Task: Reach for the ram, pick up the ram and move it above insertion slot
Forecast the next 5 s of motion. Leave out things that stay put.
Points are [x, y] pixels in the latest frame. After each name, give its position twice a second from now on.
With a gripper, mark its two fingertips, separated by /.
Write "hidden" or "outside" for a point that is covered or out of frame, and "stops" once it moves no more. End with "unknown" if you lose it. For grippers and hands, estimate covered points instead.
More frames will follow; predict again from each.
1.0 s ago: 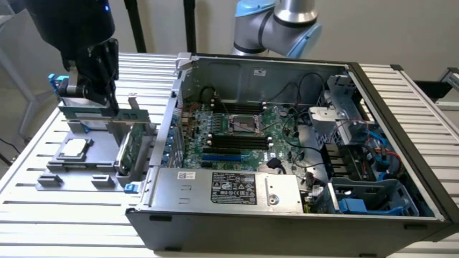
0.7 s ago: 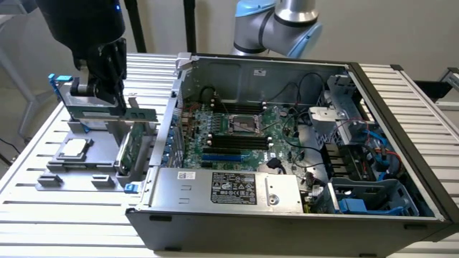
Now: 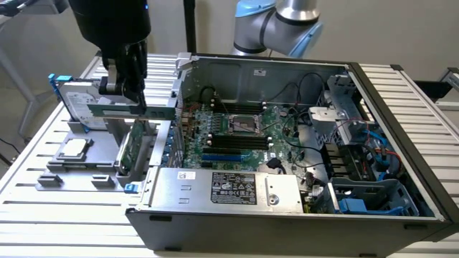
green RAM stick: [132, 112] [147, 111] [162, 110] [176, 109] [189, 107] [199, 104] [209, 100] [218, 95] [225, 91] [231, 88] [235, 84]
gripper: [143, 111]/[143, 112] [158, 110]/[158, 112] [173, 109]/[172, 111] [187, 109]/[187, 110] [201, 107]/[201, 109] [211, 104]/[211, 105] [219, 100]/[219, 101] [227, 96]/[227, 97] [235, 92]/[235, 93] [241, 88]/[241, 89] [244, 83]/[245, 84]

